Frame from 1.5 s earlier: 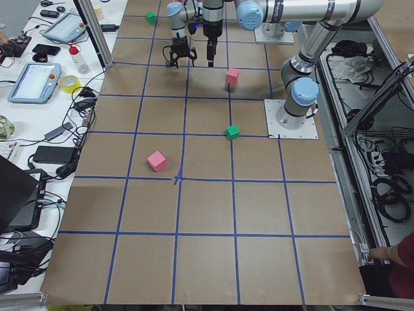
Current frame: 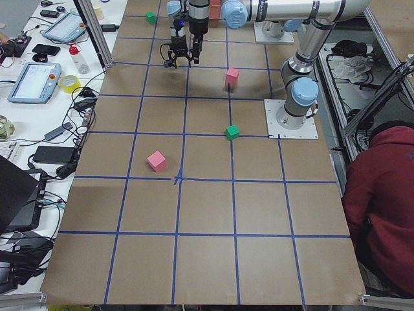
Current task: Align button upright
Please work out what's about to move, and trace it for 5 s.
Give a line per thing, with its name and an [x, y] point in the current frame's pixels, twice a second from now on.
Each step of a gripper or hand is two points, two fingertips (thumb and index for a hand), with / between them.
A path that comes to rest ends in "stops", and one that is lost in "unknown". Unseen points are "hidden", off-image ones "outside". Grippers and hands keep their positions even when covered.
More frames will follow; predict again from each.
yellow-capped black push button: [170, 64] [169, 64] [169, 63] [168, 62] [166, 61] [165, 59] stops
robot's right gripper: [190, 69]/[180, 70] [190, 68]/[178, 69] [186, 69]/[180, 69] [186, 68]/[178, 68] [180, 67]/[177, 67] [183, 66]/[171, 65] [181, 66]/[174, 65] [186, 63]/[172, 61] [187, 64]/[172, 65] [185, 65]/[170, 67] [180, 66]/[172, 67]

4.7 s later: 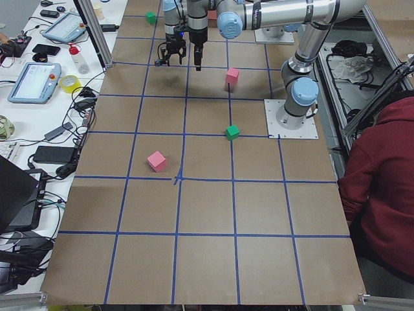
yellow-capped black push button: [161, 62] [164, 61] [166, 60] [167, 59] [172, 62] [177, 65] [178, 65] [179, 65] [179, 66] [179, 67] [175, 66]
hand on the left: outside outside outside [354, 235]/[349, 239] [347, 191]/[344, 197] [341, 148]/[338, 155] outside outside outside outside outside
robot's right gripper: [183, 65]/[170, 67] [177, 66]/[172, 66] [181, 63]/[167, 62] [187, 64]/[173, 64] [193, 66]/[180, 67] [197, 67]/[183, 69] [198, 68]/[185, 70] [197, 68]/[184, 70] [198, 69]/[185, 70] [196, 69]/[184, 71] [195, 70]/[182, 71]

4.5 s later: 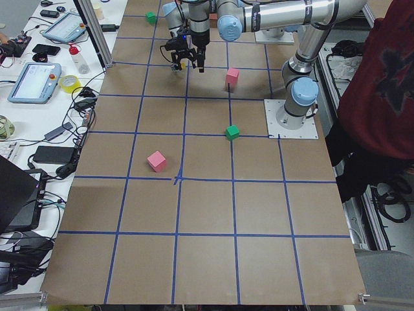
robot's right gripper: [196, 69]/[184, 71] [194, 70]/[182, 71] [190, 69]/[177, 69] [190, 70]/[177, 71] [192, 71]/[180, 71] [192, 69]/[182, 68] [189, 61]/[177, 58] [182, 33]/[172, 25] [183, 11]/[180, 2] [194, 2]/outside outside

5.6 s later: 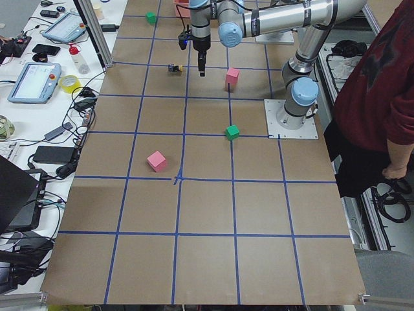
hand on the left: [383, 172]/[386, 179] [370, 216]/[373, 226] [357, 259]/[362, 270] [353, 281]/[353, 289] [349, 304]/[345, 308] [352, 278]/[349, 284] [356, 246]/[355, 255] outside outside outside outside
hand on the right: outside outside outside outside [404, 260]/[406, 270] [396, 248]/[400, 261] [387, 235]/[392, 251] [392, 235]/[398, 251] [392, 233]/[396, 248] [387, 229]/[388, 241] [384, 227]/[383, 236]
robot's left gripper: [204, 77]/[205, 65] [199, 71]/[199, 60] [194, 68]/[193, 57] [188, 70]/[188, 59] [184, 72]/[183, 60] [179, 74]/[179, 63] [174, 72]/[174, 61] [171, 71]/[172, 60] [171, 72]/[172, 61] [170, 72]/[172, 62] [171, 70]/[171, 65]

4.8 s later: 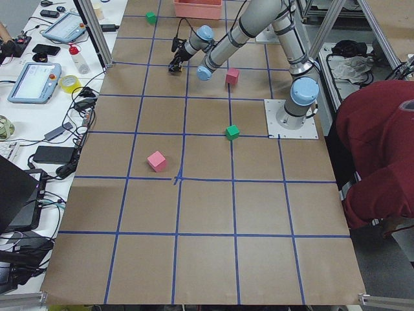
yellow-capped black push button: [175, 68] [174, 63] [174, 58] [180, 52] [185, 48] hidden hidden hidden hidden hidden hidden
hand on the left: outside outside [361, 184]/[358, 189] [361, 177]/[357, 181] [366, 167]/[361, 170] [378, 155]/[372, 158] [390, 143]/[384, 147] [388, 143]/[382, 146] [384, 143]/[379, 146] [382, 140]/[377, 143] outside
robot's left gripper: [171, 71]/[172, 64] [170, 68]/[171, 64] [169, 63]/[169, 59] [175, 56]/[174, 52] [185, 56]/[183, 52] [186, 58]/[183, 54] [188, 62]/[184, 59] [190, 66]/[186, 63] [190, 67]/[187, 64] [191, 67]/[184, 61] [187, 60]/[177, 50]
robot's right gripper: [197, 1]/outside [197, 0]/outside outside outside outside outside outside outside stops

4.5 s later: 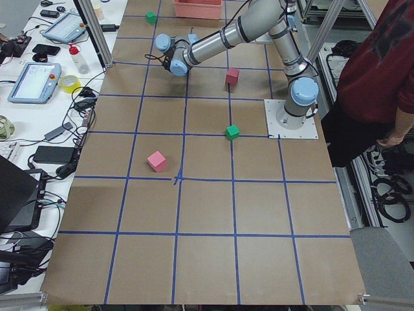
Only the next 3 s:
robot's left gripper: [191, 67]/[183, 60] [187, 59]/[177, 49] [192, 49]/[184, 37] [196, 44]/[192, 30] [197, 40]/[196, 26] [193, 43]/[193, 30] [190, 46]/[190, 34]

